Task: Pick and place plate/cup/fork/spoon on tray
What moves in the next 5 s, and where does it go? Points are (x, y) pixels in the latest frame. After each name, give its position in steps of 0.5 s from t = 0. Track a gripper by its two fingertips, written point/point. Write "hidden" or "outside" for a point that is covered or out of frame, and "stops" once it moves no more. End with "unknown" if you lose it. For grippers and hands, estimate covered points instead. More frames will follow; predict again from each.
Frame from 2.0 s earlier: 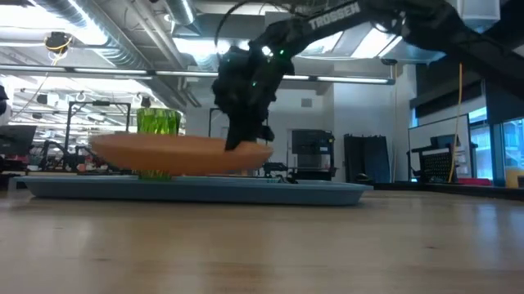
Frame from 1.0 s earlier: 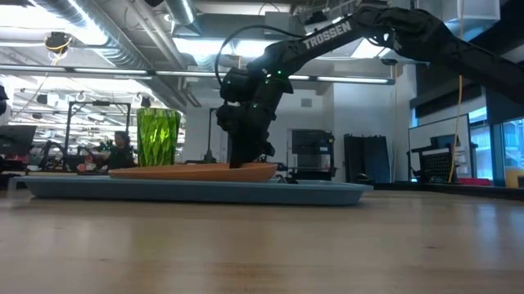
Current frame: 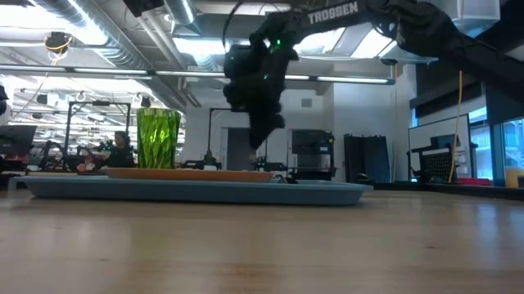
orange plate: (189, 176) (189, 176) (191, 176) (198, 177) (202, 177) (214, 178) (238, 179) (239, 179) (236, 177) (232, 176) (230, 178)
blue-grey tray: (192, 189) (192, 189) (194, 190) (203, 191) (208, 191) (225, 192) (255, 194) stops
green textured cup: (157, 147) (157, 147) (159, 147) (163, 147) (165, 147) (172, 146) (187, 146) stops
metal cutlery: (283, 181) (283, 181) (286, 181) (294, 182) (298, 182) (310, 182) (334, 184) stops
robot's right gripper: (248, 146)/(250, 148) (302, 161)/(302, 161) (350, 188)/(350, 188) (352, 181)/(351, 182) (333, 189)/(333, 189) (382, 210)/(382, 210) (413, 211)/(413, 211) (351, 165)/(351, 166) (335, 190)/(335, 190) (321, 180)/(321, 180) (322, 158)/(322, 158)

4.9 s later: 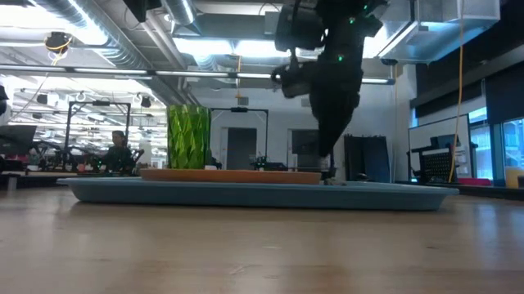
metal cutlery: (336, 184) (336, 184) (338, 184) (340, 184) (343, 184) stops
robot's right gripper: (319, 164)/(319, 164) (333, 182)/(333, 182) (344, 202)/(344, 202) (340, 200)/(340, 200) (343, 199)/(343, 199) (334, 191)/(335, 192) (370, 198)/(370, 198) (348, 189)/(348, 189) (342, 187)/(342, 187) (340, 185)/(340, 185) (345, 133)/(345, 133)

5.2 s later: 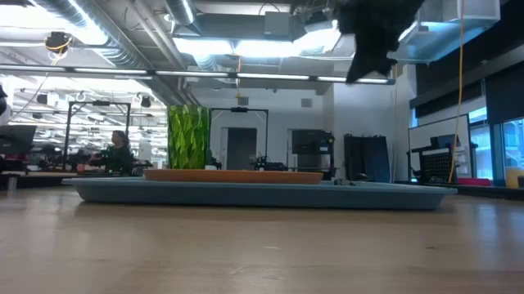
robot's left gripper: outside outside outside outside outside outside outside (112, 3)/outside (118, 39)/(115, 37) (120, 82)/(117, 81) (124, 75)/(122, 74)
robot's right gripper: (347, 93)/(347, 93) (354, 45)/(354, 45) (367, 27)/(367, 27) (391, 28)/(390, 29) (409, 38)/(409, 39) (419, 48)/(418, 48) (422, 39)/(422, 40) (420, 44)/(419, 44) (415, 70)/(414, 70) (420, 81)/(419, 82) (421, 87)/(420, 87)

